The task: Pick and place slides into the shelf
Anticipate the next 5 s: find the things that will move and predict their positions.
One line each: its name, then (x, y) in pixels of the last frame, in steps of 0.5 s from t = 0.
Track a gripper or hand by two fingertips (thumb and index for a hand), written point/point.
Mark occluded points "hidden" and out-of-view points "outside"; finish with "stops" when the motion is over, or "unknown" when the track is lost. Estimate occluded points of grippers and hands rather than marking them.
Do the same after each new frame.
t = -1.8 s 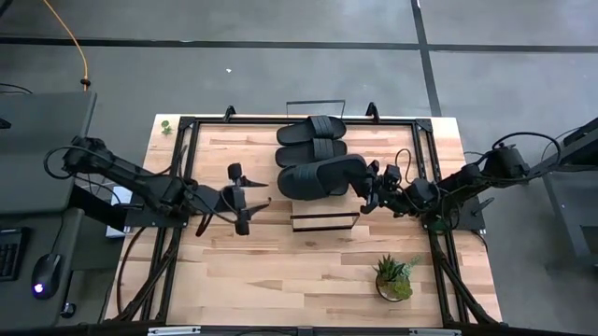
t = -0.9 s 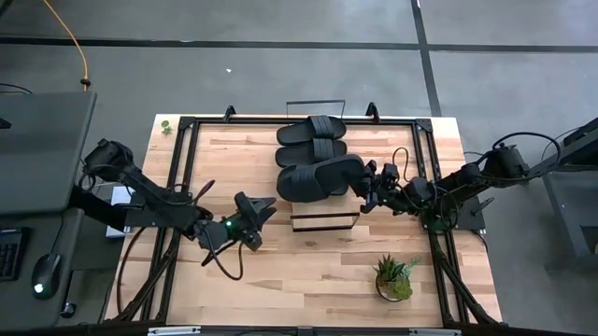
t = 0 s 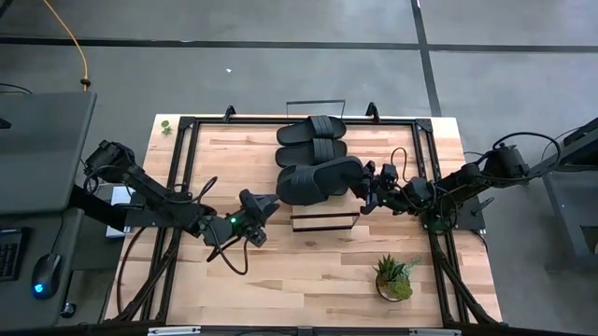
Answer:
black slide sandal: (320, 180) (306, 183) (303, 182) (301, 182) (301, 182) (300, 179) (299, 175) (301, 181) (309, 196) stops
robot's left gripper: (280, 196)/(280, 203) (282, 194)/(283, 200) (279, 194)/(279, 198) (279, 196)/(279, 197) (279, 196)/(279, 197) (279, 195)/(279, 197) (278, 195)/(278, 196) (281, 201)/(281, 202) (287, 213)/(287, 214) (292, 211)/(292, 212) (293, 208)/(292, 209)
robot's right gripper: (341, 173)/(341, 172) (328, 177)/(328, 175) (321, 177)/(321, 175) (321, 177)/(321, 176) (321, 178)/(321, 175) (320, 179)/(322, 171) (325, 166)/(332, 156) (341, 162)/(350, 152) (349, 183)/(354, 171) stops

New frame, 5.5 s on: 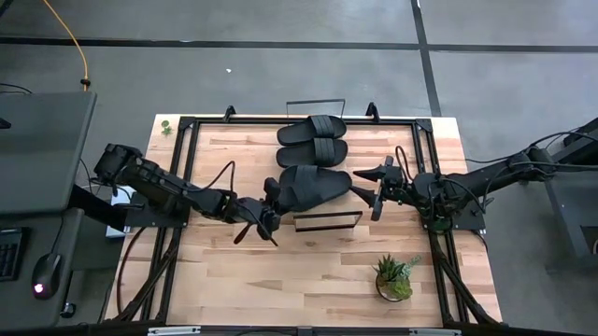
black slide sandal: (314, 191) (318, 204) stops
robot's left gripper: (293, 206)/(293, 207) (300, 220)/(300, 221) (299, 222)/(298, 223) (297, 218)/(296, 219) (297, 215)/(296, 217) (297, 214)/(296, 217) (294, 210)/(289, 221) (292, 207)/(286, 224) (288, 207)/(282, 223) stops

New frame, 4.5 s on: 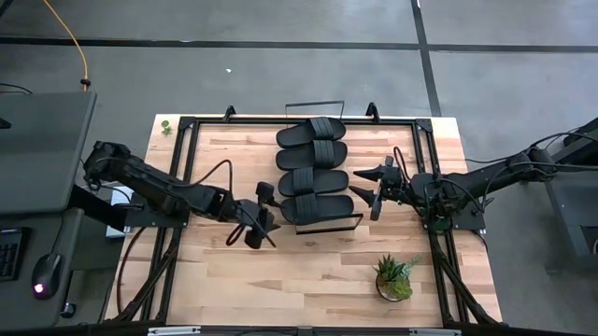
robot's left gripper: (285, 208)/(281, 225) (284, 205)/(281, 221) (284, 206)/(282, 222) (304, 196)/(302, 213) (290, 175)/(291, 191) (269, 166)/(272, 181) (251, 162)/(254, 178) (235, 162)/(237, 177) (227, 164)/(229, 179) stops
robot's right gripper: (348, 186)/(353, 173) (348, 184)/(353, 171) (348, 185)/(353, 171) (348, 176)/(353, 163) (345, 172)/(348, 159) (355, 172)/(357, 159) (383, 174)/(383, 161) (399, 175)/(397, 162) (395, 178)/(394, 164) (392, 179)/(392, 165) (388, 177)/(389, 164)

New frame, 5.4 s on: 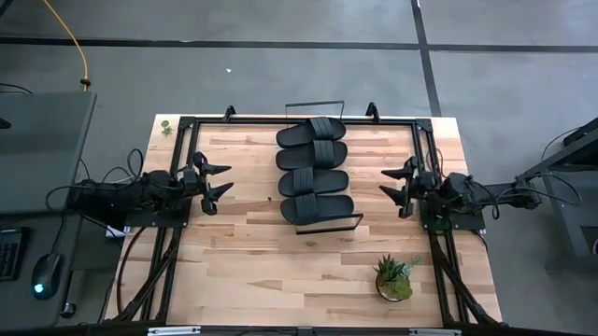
robot's left gripper: (232, 169)/(235, 183) (232, 170)/(236, 184) (235, 178)/(236, 193) stops
robot's right gripper: (379, 185)/(380, 172) (374, 192)/(376, 179) (374, 198)/(374, 184) (370, 202)/(371, 188) (374, 200)/(374, 186) stops

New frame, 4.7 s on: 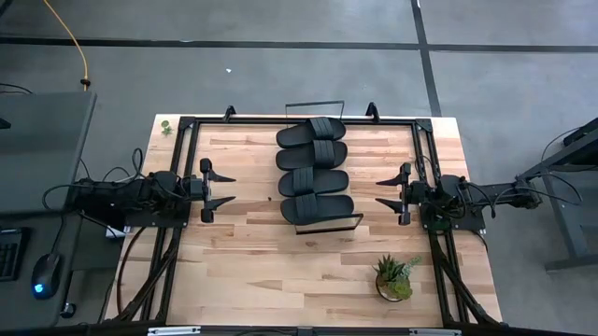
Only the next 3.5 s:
human hand: outside outside outside outside outside outside (8, 297)/(21, 283) (17, 275)/(33, 259)

